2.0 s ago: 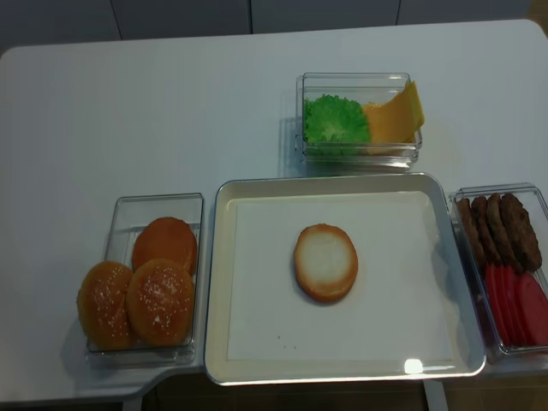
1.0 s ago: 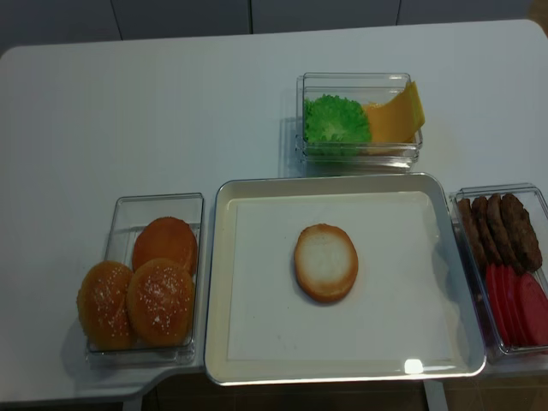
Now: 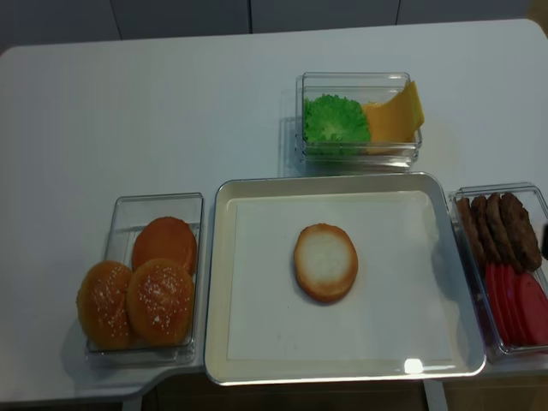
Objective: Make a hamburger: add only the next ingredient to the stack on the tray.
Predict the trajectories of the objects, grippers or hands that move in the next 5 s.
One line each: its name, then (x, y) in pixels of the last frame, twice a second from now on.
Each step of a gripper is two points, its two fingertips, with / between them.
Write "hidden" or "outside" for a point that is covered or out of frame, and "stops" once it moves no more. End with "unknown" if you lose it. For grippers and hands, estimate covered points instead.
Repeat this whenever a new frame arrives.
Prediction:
red tomato slice: (497, 305) (497, 305) (497, 305) (497, 305) (497, 305) (497, 305) (499, 305) (502, 298) (499, 276) (493, 241) (456, 211)
black robot gripper: outside outside (483, 281)/(524, 281) (476, 292)/(511, 286) (480, 292)/(505, 287) (484, 293)/(501, 289) (488, 293)/(501, 289) (493, 285)/(503, 282) (498, 263)/(509, 261) (496, 227)/(506, 225) (456, 196)/(467, 195)

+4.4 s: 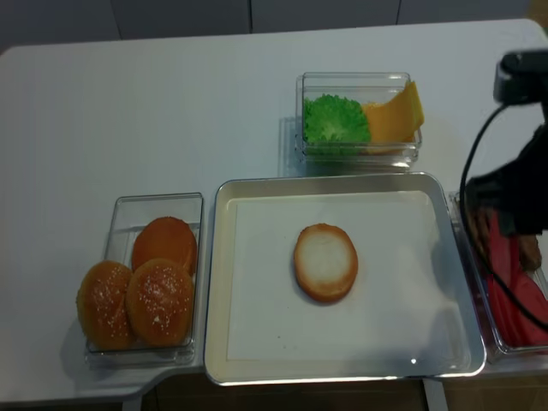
red tomato slice: (500, 250) (466, 208) (414, 219) (362, 229) (352, 233) (353, 237) (351, 239) (344, 244) (338, 251) stops
black robot gripper: (503, 235)/(513, 234) (467, 194)/(478, 192) (411, 206)/(422, 204) (355, 218)/(366, 216) (344, 222)/(355, 220) (342, 227)/(353, 225) (337, 232)/(353, 228) (366, 218)/(392, 214) (402, 200)/(438, 196) (458, 215)/(500, 212) (511, 280)/(539, 285)

